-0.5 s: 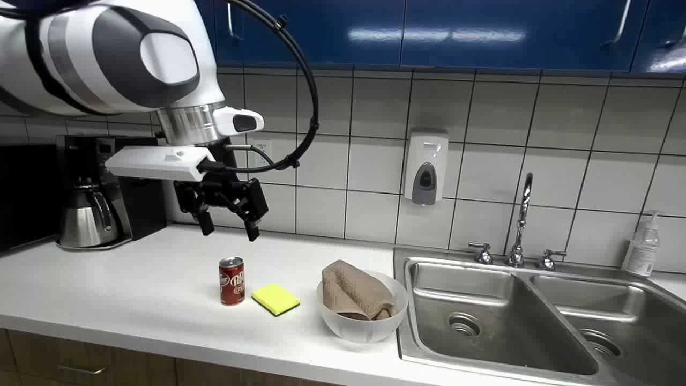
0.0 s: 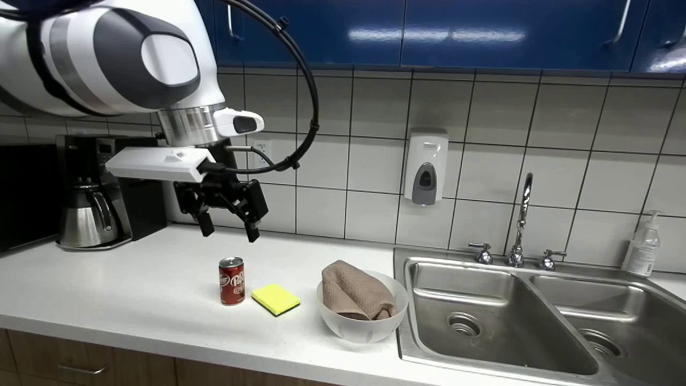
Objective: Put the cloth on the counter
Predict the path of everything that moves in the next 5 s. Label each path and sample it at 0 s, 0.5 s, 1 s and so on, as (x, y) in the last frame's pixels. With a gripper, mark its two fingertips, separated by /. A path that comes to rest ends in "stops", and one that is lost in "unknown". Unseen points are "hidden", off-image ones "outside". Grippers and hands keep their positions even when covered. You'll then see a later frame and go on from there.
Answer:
gripper: (255, 237)/(211, 234) (255, 238)/(211, 235) (270, 241)/(228, 239) (320, 254)/(278, 252) (361, 266)/(317, 264) (374, 274)/(332, 271) (384, 288)/(345, 285) (383, 299)/(347, 298) (383, 301)/(353, 300) (372, 302)/(362, 302) (370, 300)/(366, 300)

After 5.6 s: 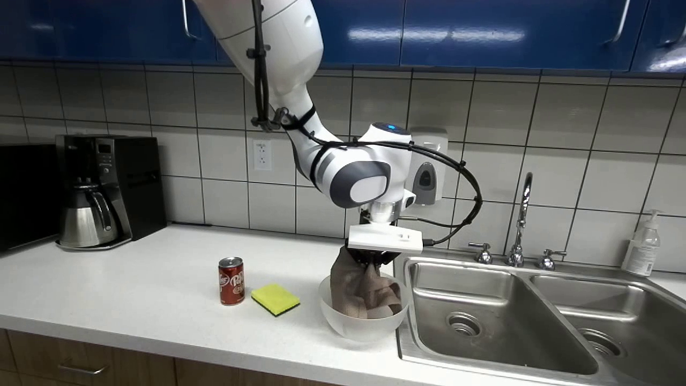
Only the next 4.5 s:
brown cloth: (363, 287) (347, 266) (331, 246) (316, 233) (308, 240) (315, 253) (315, 258) stops
gripper: (372, 275)/(368, 275) (370, 248)/(366, 248) (353, 223)/(348, 223) (327, 218)/(322, 218) (321, 226)/(317, 226) (327, 241)/(323, 241) (334, 246)/(322, 246) (343, 240)/(317, 239) (338, 236)/(310, 234) (317, 233)/(285, 230)

